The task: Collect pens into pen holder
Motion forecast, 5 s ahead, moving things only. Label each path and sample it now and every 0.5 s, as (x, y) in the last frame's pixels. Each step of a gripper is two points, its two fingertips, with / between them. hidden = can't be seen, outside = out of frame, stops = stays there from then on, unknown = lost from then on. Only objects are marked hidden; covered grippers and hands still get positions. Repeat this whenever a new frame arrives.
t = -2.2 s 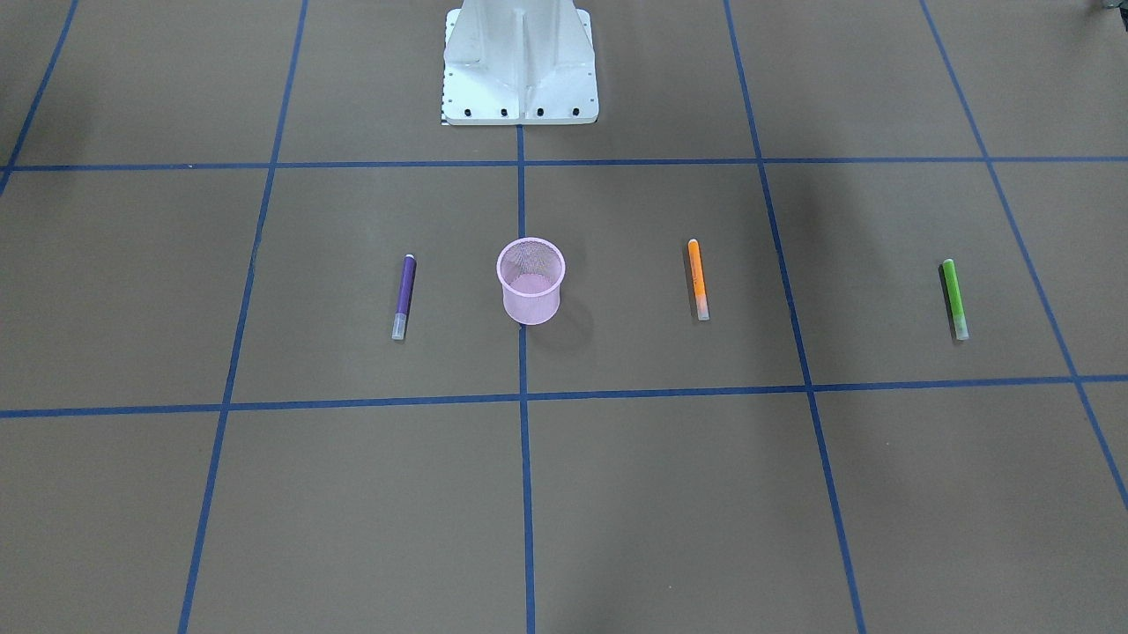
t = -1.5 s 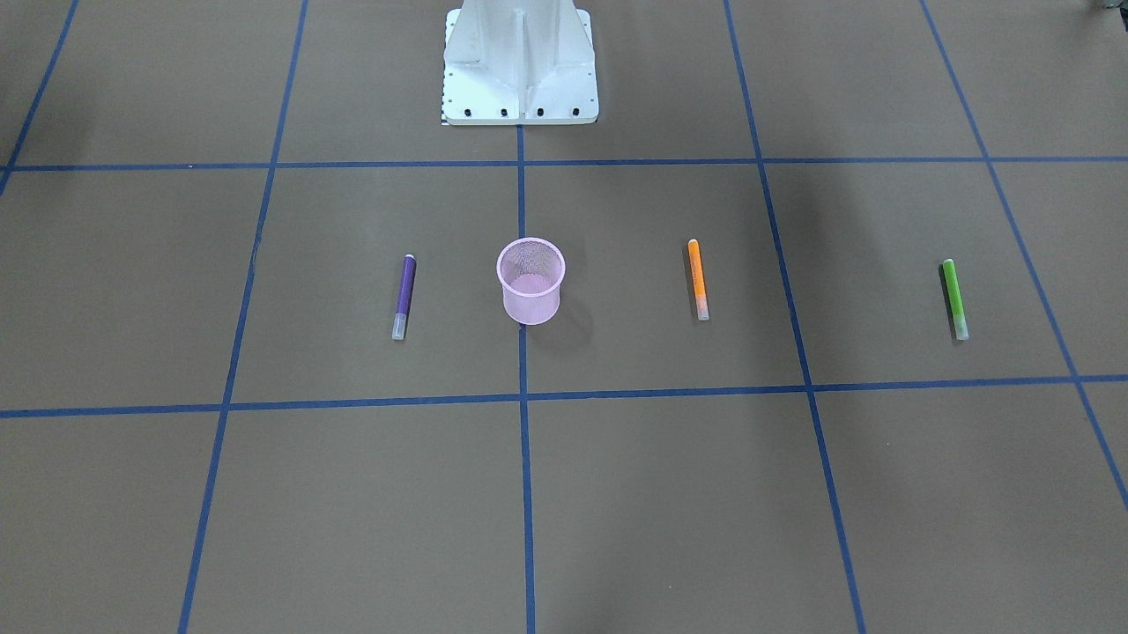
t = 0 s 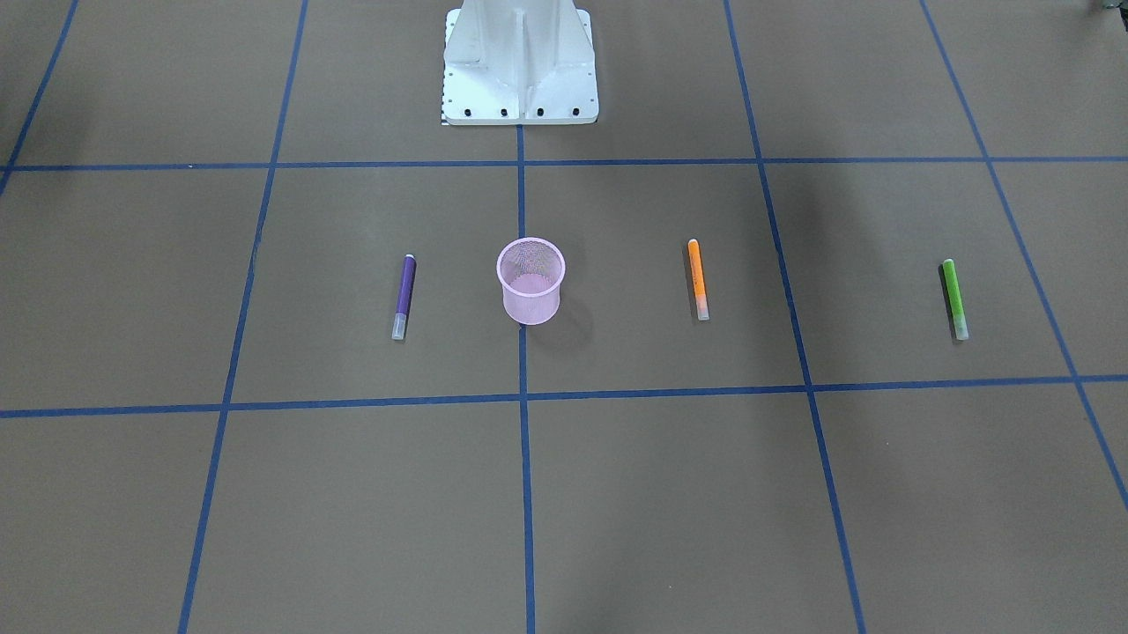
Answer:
yellow pen: hidden hidden hidden (10, 305) (233, 295) (406, 273) (513, 247) (525, 270) stops
robot's left gripper: outside outside outside outside/(1124, 278) outside/(1095, 284) outside/(1084, 288) outside/(1082, 289) outside/(1081, 289) outside/(1081, 289) outside/(1057, 293) (1084, 313)/(1016, 298)
robot's right gripper: outside outside outside outside (212, 307)/(198, 316) (437, 272)/(425, 281) (517, 255)/(505, 262) (539, 255)/(528, 261) (555, 249)/(522, 265) (568, 232)/(503, 266) (501, 294)/(426, 321)

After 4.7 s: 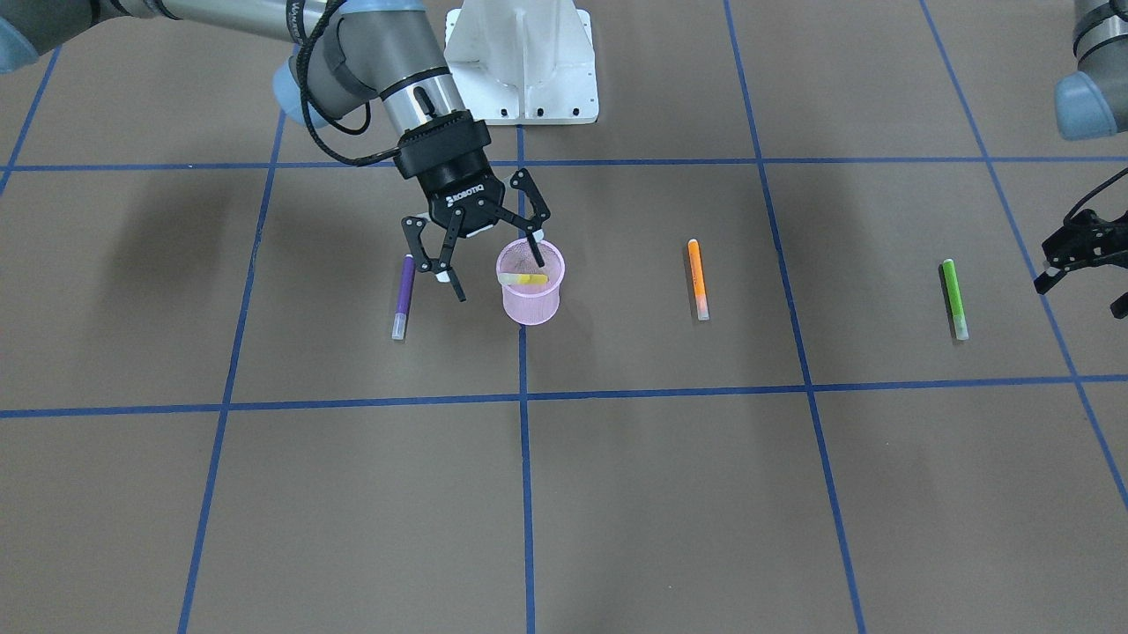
green pen: (955, 299) (955, 299) (955, 299) (955, 299) (955, 299) (955, 299) (955, 299) (939, 302) (917, 306) (892, 309) (796, 291)
robot's left gripper: (1111, 318)/(1039, 294) (1051, 311)/(986, 300) (1016, 312)/(958, 303) (991, 322)/(942, 313) (981, 323)/(946, 317) (974, 325)/(942, 319) (963, 327)/(941, 322) (956, 325)/(945, 323) (946, 327)/(935, 323) (889, 334)/(877, 328) (791, 312)/(780, 302)
robot's right gripper: (547, 262)/(477, 293) (439, 314)/(361, 338) (297, 315)/(212, 336) (238, 310)/(152, 336) (234, 308)/(147, 333) stops

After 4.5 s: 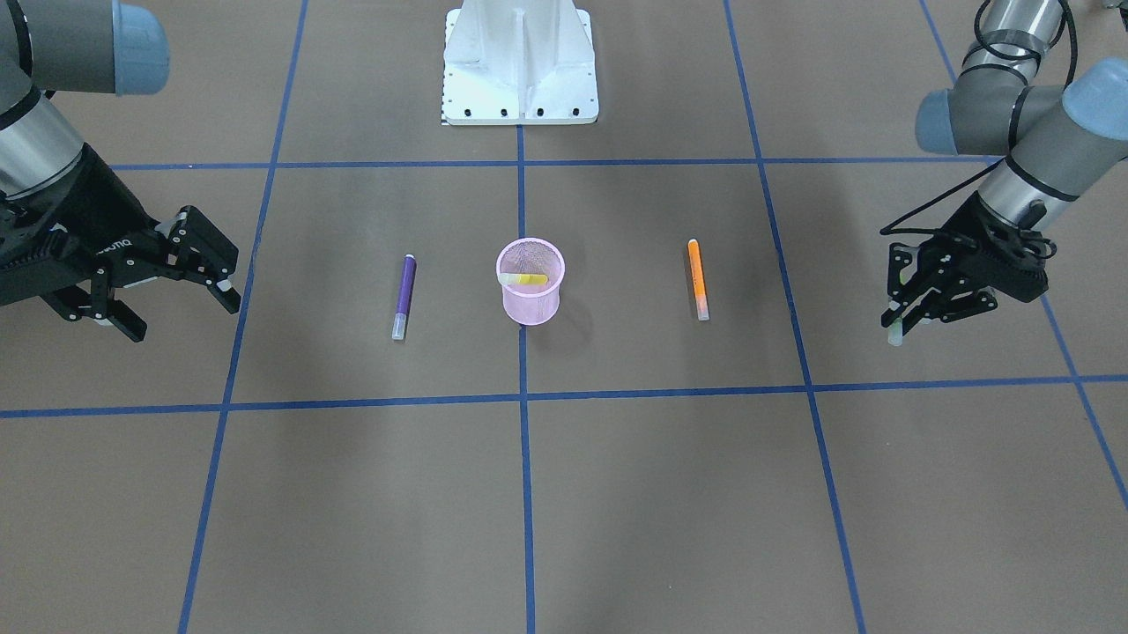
green pen: (897, 310) (801, 292) (620, 246) (560, 244) (532, 250) (527, 276) stops
robot's left gripper: (893, 334)/(881, 328) (800, 314)/(789, 304) (600, 263)/(591, 252) (526, 263)/(517, 252) (523, 267)/(513, 255) (557, 285)/(514, 234) (632, 276)/(579, 231) (784, 272)/(715, 239) (895, 258)/(821, 235) (902, 247)/(828, 225) (909, 247)/(833, 225)
robot's right gripper: (234, 308)/(147, 333) (228, 310)/(142, 334) (230, 310)/(143, 334) (234, 309)/(147, 334) (237, 309)/(150, 334) (242, 307)/(156, 333) (274, 303)/(192, 322) (327, 300)/(252, 306) (354, 305)/(286, 301) (395, 307)/(334, 300) (413, 323)/(368, 318)

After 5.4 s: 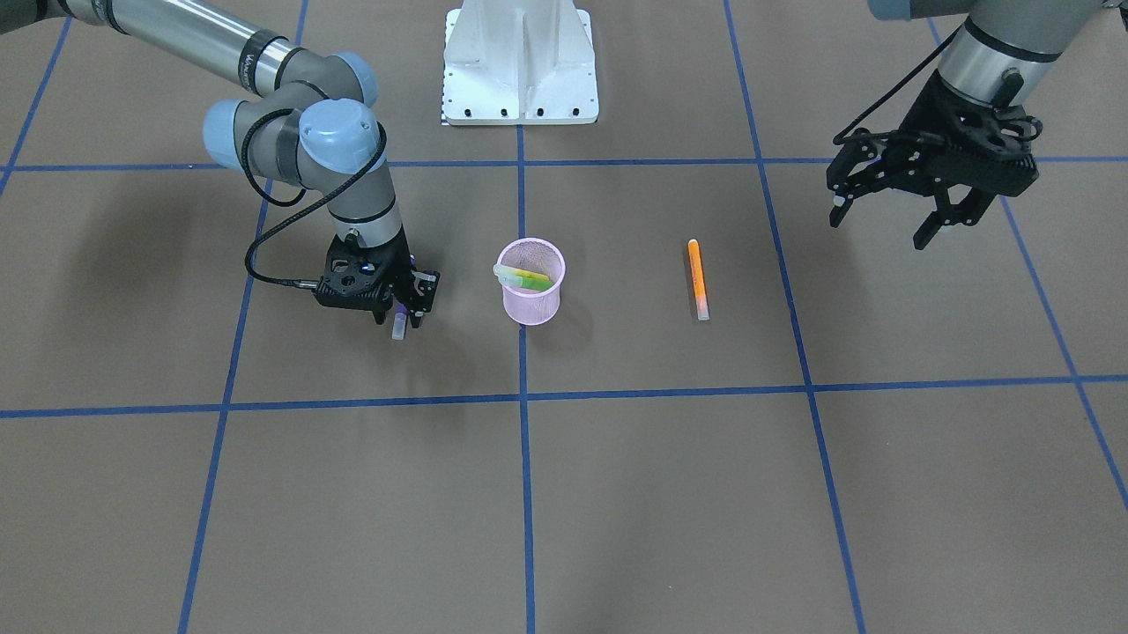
purple pen: (404, 298) (407, 295) (411, 293) (418, 291) (424, 289) (466, 283) (510, 278) (534, 277) stops
robot's left gripper: (912, 248)/(835, 227) (914, 249)/(837, 229) (914, 250)/(837, 231) (911, 253)/(834, 235) (910, 263)/(834, 246) (910, 269)/(835, 252) (910, 271)/(835, 254) (907, 270)/(832, 254) (834, 258)/(766, 240) (768, 277)/(703, 271) (739, 298)/(679, 297)
robot's right gripper: (412, 324)/(388, 321) (409, 321)/(395, 320) (412, 315)/(401, 314) (408, 304)/(396, 304) (438, 305)/(425, 304) (496, 283)/(483, 283) (512, 281)/(499, 281) (541, 266)/(486, 266) (528, 264)/(456, 261) (430, 301)/(351, 295) (322, 298)/(236, 302)

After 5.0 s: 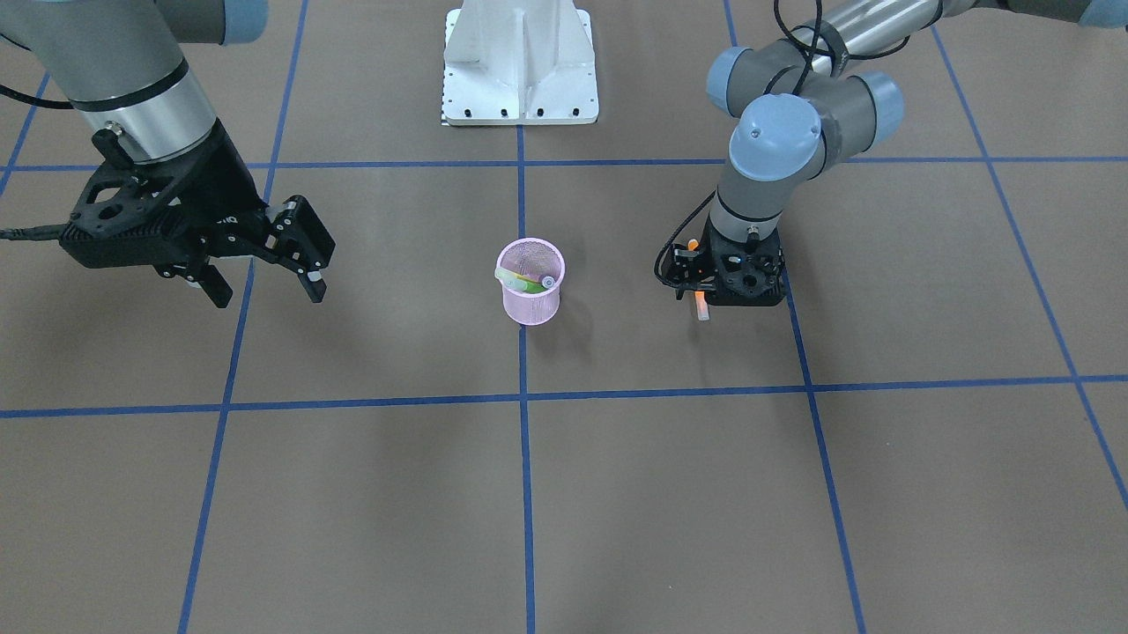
orange pen: (698, 280) (698, 280) (698, 280) (697, 279) (696, 279) (671, 269) (634, 255) (590, 242) (535, 236) (533, 259) (530, 276)
robot's left gripper: (738, 298)/(678, 297) (719, 301)/(679, 299) (717, 303)/(684, 301) (712, 314)/(683, 313) (704, 315)/(690, 314) (691, 304)/(681, 303) (630, 286)/(619, 281) (558, 260)/(547, 251) (525, 254)/(515, 245) (522, 261)/(510, 250) (543, 267)/(491, 218)

